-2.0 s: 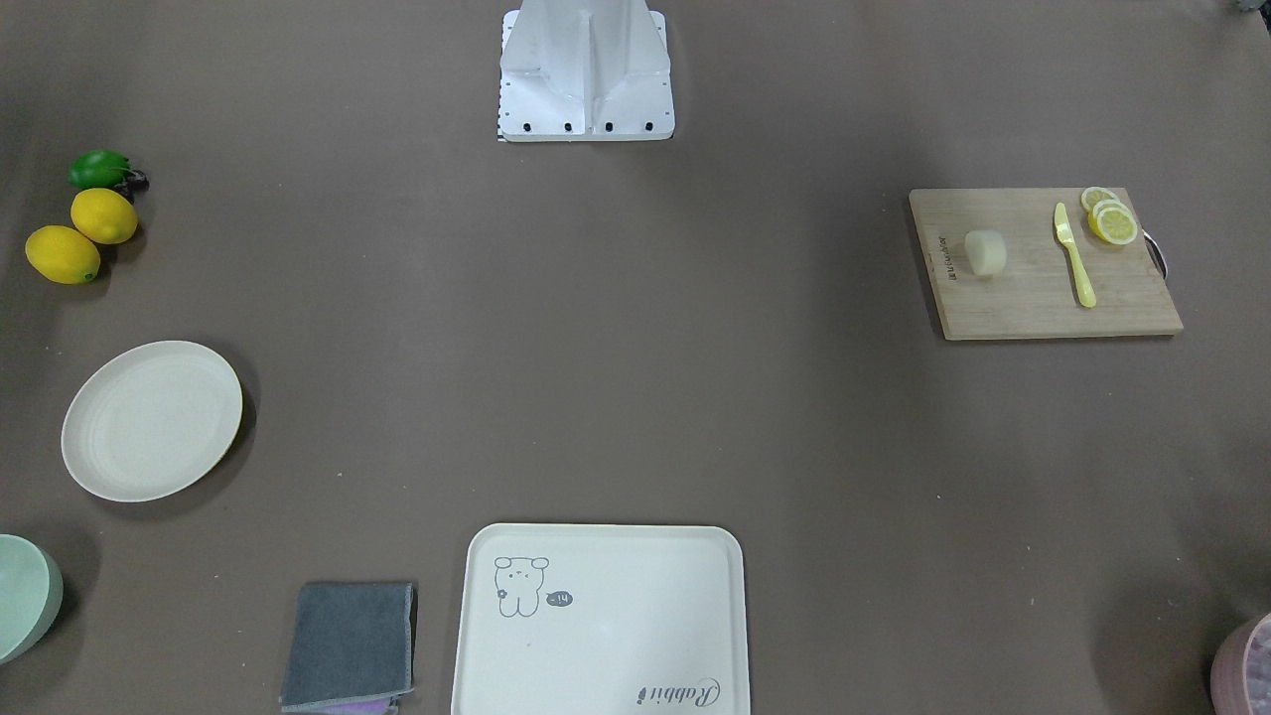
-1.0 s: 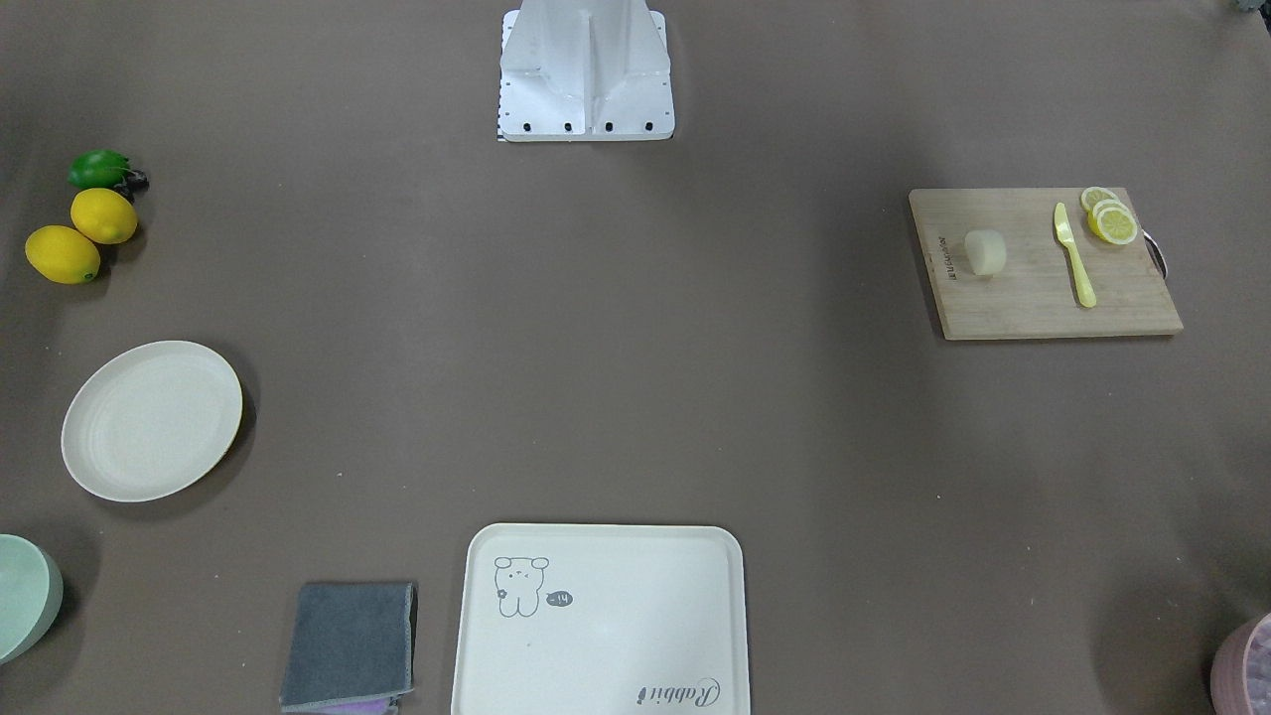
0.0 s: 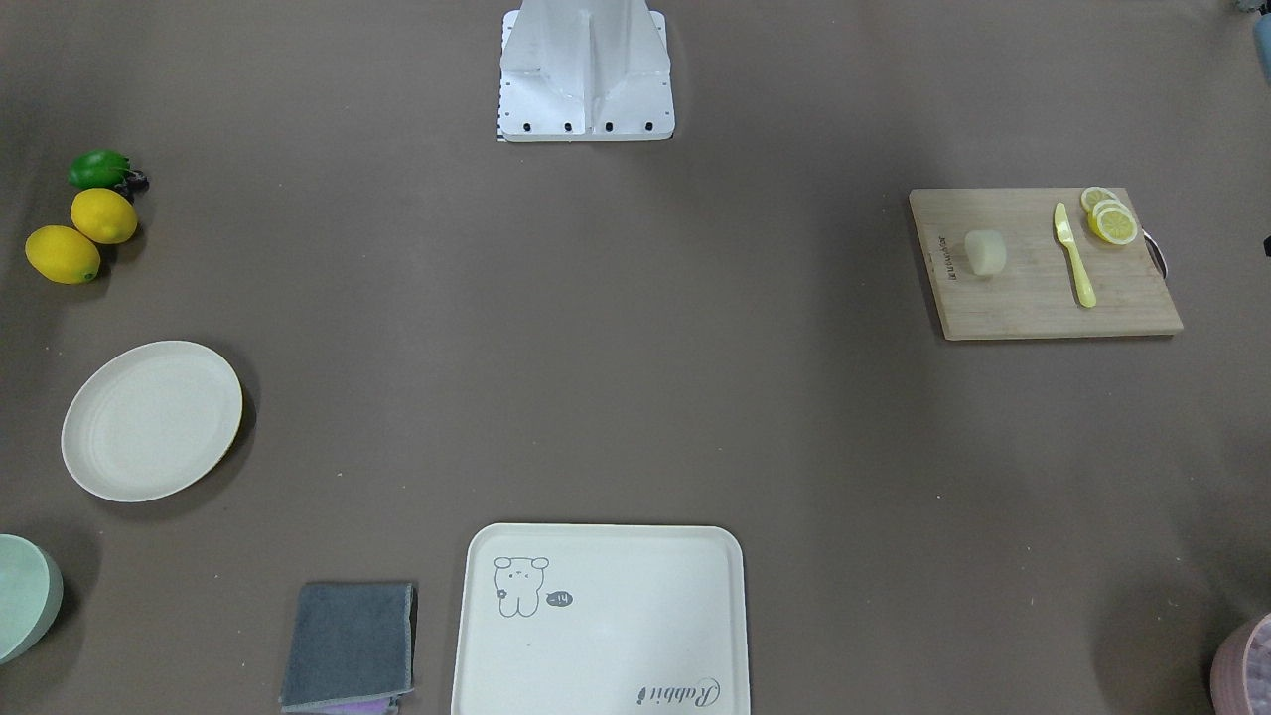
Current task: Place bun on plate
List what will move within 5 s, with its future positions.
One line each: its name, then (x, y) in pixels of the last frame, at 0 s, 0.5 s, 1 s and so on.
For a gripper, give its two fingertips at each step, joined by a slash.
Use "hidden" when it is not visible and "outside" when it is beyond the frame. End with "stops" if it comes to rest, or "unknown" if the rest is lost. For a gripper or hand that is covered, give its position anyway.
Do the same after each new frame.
round cream plate: (151, 419) (151, 419) (151, 419) (151, 419) (151, 419) (151, 419) (151, 419) (151, 419) (151, 419) (191, 405) (240, 387)
robot's right gripper: outside outside outside outside (18, 300)/outside (85, 366)/(18, 377) (81, 386)/(24, 394) (81, 400)/(28, 406) (101, 405)/(55, 408) (99, 403)/(78, 404) (116, 400)/(111, 400)

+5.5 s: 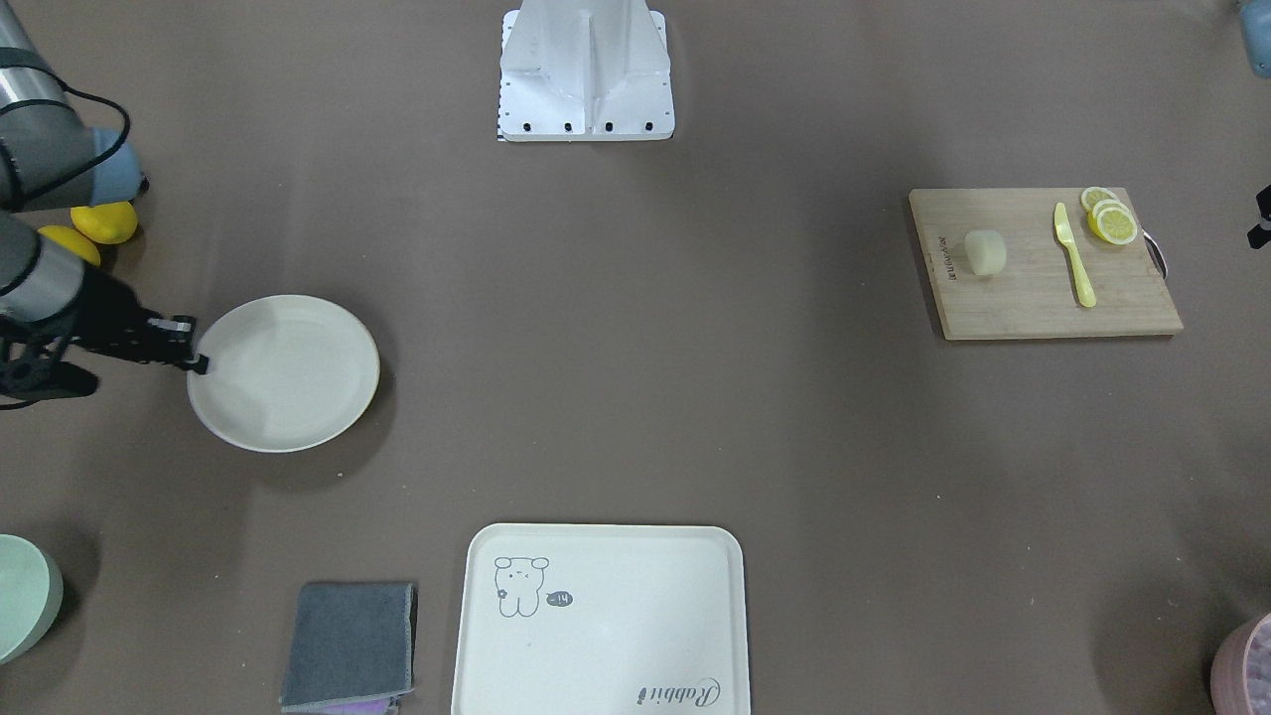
round cream plate: (284, 371) (441, 336) (597, 300) (626, 294) stops
pale bun: (985, 252) (985, 252) (985, 252) (985, 252) (985, 252) (985, 252) (985, 252) (985, 252) (951, 256) (858, 268) (765, 280)
robot's left gripper: outside/(1255, 243) outside/(1249, 245) outside/(1244, 246) (1230, 294)/(1151, 279) (1099, 296)/(1031, 293) (1043, 271)/(982, 273) (1032, 256)/(974, 258) (1008, 252)/(956, 253) (992, 254)/(962, 255) (957, 265)/(933, 264) (802, 291)/(775, 291)
robot's right gripper: (323, 354)/(320, 354) (525, 294)/(522, 295) (561, 287)/(549, 287) (519, 314)/(461, 312) (356, 345)/(290, 349) (301, 350)/(233, 354) (302, 347)/(234, 353) (303, 346)/(235, 351) (305, 344)/(238, 349) (302, 341)/(235, 345) (267, 349)/(200, 350)

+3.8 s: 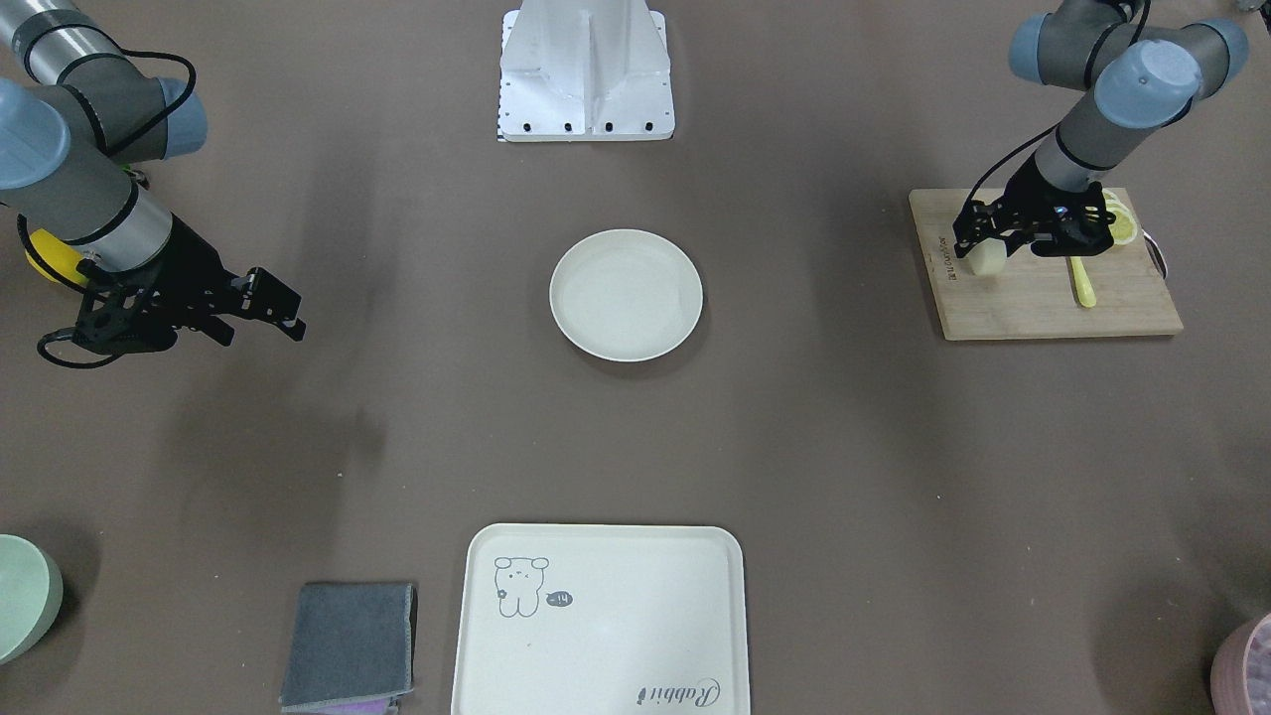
pale bun: (985, 252) (892, 264) (799, 276) (718, 285) (671, 289) (628, 292) stops
robot's left gripper: (995, 255)/(962, 255) (980, 256)/(956, 256) (870, 289)/(844, 289) (698, 292)/(670, 293) (646, 291)/(615, 292) (644, 289)/(607, 291) (640, 295)/(596, 295) (716, 305)/(656, 302) (972, 328)/(885, 319) outside/(1205, 308) outside/(1269, 272)
robot's right gripper: (305, 344)/(237, 349) (306, 341)/(239, 345) (277, 346)/(210, 348) (247, 352)/(180, 352) (231, 353)/(163, 354) (228, 356)/(160, 355) (230, 358)/(162, 357) (196, 359)/(127, 362) (23, 354)/outside outside outside

